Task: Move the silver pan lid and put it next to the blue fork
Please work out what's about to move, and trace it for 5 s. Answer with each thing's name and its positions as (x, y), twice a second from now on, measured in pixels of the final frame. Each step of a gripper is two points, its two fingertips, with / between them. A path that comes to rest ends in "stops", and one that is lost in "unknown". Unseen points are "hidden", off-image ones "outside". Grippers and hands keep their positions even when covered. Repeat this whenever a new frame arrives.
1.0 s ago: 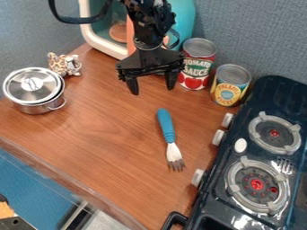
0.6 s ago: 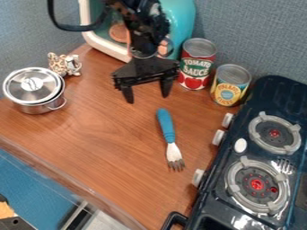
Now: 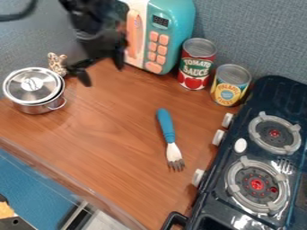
silver pan lid: (32, 85) (32, 85) (32, 85) (32, 85) (32, 85) (32, 85) (32, 85) (32, 85) (29, 84) (51, 62) (95, 91)
black robot gripper: (89, 86)/(120, 70) (47, 85)/(75, 64) (17, 95)/(42, 72) (16, 94)/(37, 72) (22, 92)/(42, 73) (29, 91)/(41, 78) (28, 95)/(47, 76) (29, 89)/(37, 84) (27, 86)/(33, 83) (49, 64)/(54, 62) (94, 92)/(101, 90)

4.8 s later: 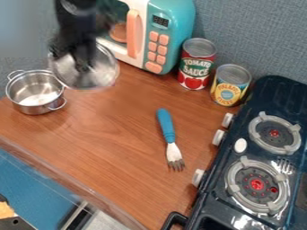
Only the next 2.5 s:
silver pan lid: (84, 66) (113, 129) (121, 162) (126, 158) (127, 156) (128, 154)
black robot gripper: (82, 66)/(89, 64) (111, 131)/(118, 128) (118, 165)/(126, 162) (123, 159)/(133, 156) (117, 150)/(141, 145) (113, 142)/(148, 136)

